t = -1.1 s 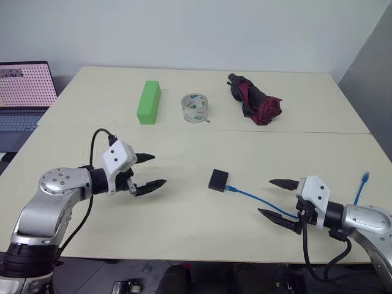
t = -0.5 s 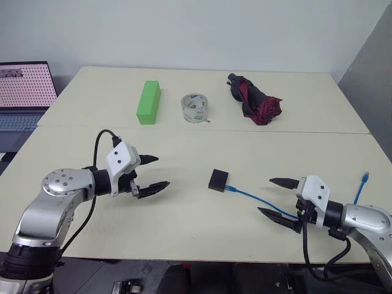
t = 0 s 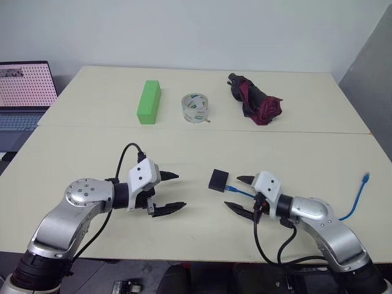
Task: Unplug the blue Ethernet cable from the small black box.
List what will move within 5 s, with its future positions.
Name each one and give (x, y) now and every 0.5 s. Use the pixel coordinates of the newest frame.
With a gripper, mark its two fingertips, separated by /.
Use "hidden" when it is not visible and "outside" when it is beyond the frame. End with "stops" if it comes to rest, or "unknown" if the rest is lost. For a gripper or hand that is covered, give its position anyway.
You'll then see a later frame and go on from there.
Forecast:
small black box: (219, 180) (219, 180) (219, 178) (209, 176) (201, 173) (198, 174) (200, 177) (201, 177) (203, 178) (204, 181) (204, 186)
blue Ethernet cable: (303, 209) (303, 209) (303, 208) (298, 199) (294, 192) (292, 191) (292, 192) (292, 192) (293, 195) (294, 197) (294, 200)
left gripper: (179, 176)/(187, 203) (182, 179)/(189, 206) (180, 181)/(189, 203) (193, 175)/(198, 190) (203, 170)/(205, 179) (201, 174)/(202, 180) (203, 177)/(204, 182) (204, 177)/(204, 182) (205, 178)/(205, 183) (206, 180)/(206, 186) (207, 185)/(206, 191)
right gripper: (236, 178)/(224, 202) (230, 184)/(226, 196) (229, 184)/(229, 187) (222, 178)/(222, 183) (215, 174)/(216, 179) (212, 174)/(213, 182) (213, 176)/(214, 197) (215, 175)/(211, 194) (215, 177)/(211, 193) (214, 182)/(212, 195) (215, 188)/(212, 197)

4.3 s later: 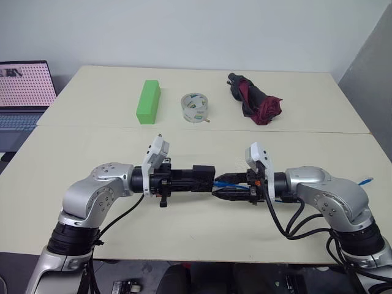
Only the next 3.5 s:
small black box: (203, 179) (204, 184) (204, 189) (199, 186) (184, 172) (169, 157) (164, 151) (164, 151)
blue Ethernet cable: (293, 195) (294, 199) (295, 203) (299, 203) (307, 200) (316, 196) (319, 195) (319, 195)
left gripper: (206, 178)/(206, 184) (206, 183)/(206, 189) (207, 188)/(206, 194) (201, 186)/(201, 191) (186, 170)/(189, 175) (171, 154)/(176, 158) (161, 152)/(169, 158) (151, 162)/(166, 175)
right gripper: (214, 179)/(212, 194) (215, 185)/(212, 196) (215, 191)/(212, 199) (217, 189)/(213, 197) (221, 172)/(214, 186) (224, 155)/(215, 176) (230, 149)/(219, 172) (243, 152)/(231, 175)

